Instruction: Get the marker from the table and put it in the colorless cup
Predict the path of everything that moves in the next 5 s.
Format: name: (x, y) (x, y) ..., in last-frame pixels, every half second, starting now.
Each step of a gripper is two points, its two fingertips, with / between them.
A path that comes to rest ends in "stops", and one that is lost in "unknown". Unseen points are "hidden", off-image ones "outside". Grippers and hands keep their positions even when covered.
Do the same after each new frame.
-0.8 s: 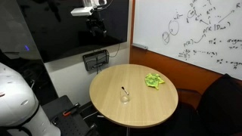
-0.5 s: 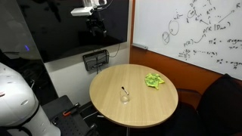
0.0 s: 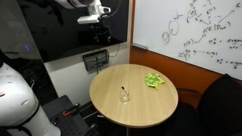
gripper: (109, 42)/(99, 42) (117, 62)/(107, 63) (119, 71)/(110, 72) (119, 72)/(109, 74) (121, 82)/(113, 84) (123, 84)/(116, 86) (126, 86)/(121, 88) (125, 86)/(121, 88) (125, 87)/(122, 88) (124, 87)/(123, 88) (123, 82)/(122, 82)

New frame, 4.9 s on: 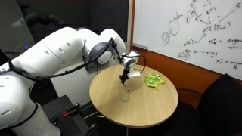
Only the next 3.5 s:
black and white marker: (125, 86) (125, 87) (123, 87) (120, 87) (122, 90) (123, 95) stops
gripper: (123, 82)/(122, 83) (122, 84)/(121, 84) (117, 82)/(117, 83) (116, 83)/(116, 83) (118, 86)/(118, 86) (121, 84)/(119, 85) (125, 78)/(122, 80) (126, 74)/(120, 76)

